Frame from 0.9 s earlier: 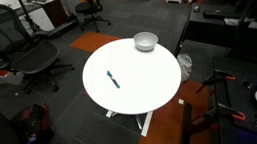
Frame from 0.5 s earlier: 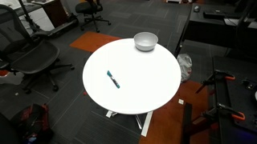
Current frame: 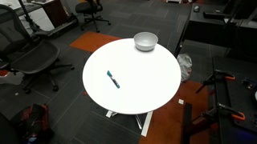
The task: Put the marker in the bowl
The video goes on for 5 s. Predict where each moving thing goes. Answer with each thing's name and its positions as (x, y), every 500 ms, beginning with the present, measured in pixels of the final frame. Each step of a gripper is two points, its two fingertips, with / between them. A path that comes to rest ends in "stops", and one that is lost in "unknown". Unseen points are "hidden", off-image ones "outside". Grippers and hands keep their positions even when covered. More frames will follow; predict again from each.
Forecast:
gripper: (225, 13)/(227, 27) (197, 19)/(196, 33) (177, 27)/(168, 38) (159, 38)/(145, 47) (141, 53)/(126, 62) (131, 58)/(115, 66) (124, 60)/(109, 69) (119, 64)/(106, 73) (117, 66)/(104, 74) (117, 69)/(104, 77) (118, 71)/(106, 79)

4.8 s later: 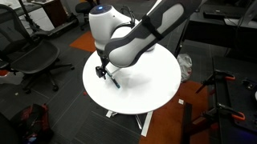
teal marker: (113, 79) (114, 79) (114, 79) (117, 72) (121, 61) (125, 49) (136, 33) (145, 24) (150, 23) (150, 30) (147, 38)
gripper: (117, 70)/(105, 78) (119, 72)/(107, 80) (115, 77)/(111, 80) (114, 77)/(111, 78) (114, 68)/(112, 70) (122, 51)/(120, 52) (136, 31)/(133, 32) (144, 21)/(142, 22) (149, 21)/(147, 22) (148, 29)/(146, 30) (148, 33)/(145, 35)

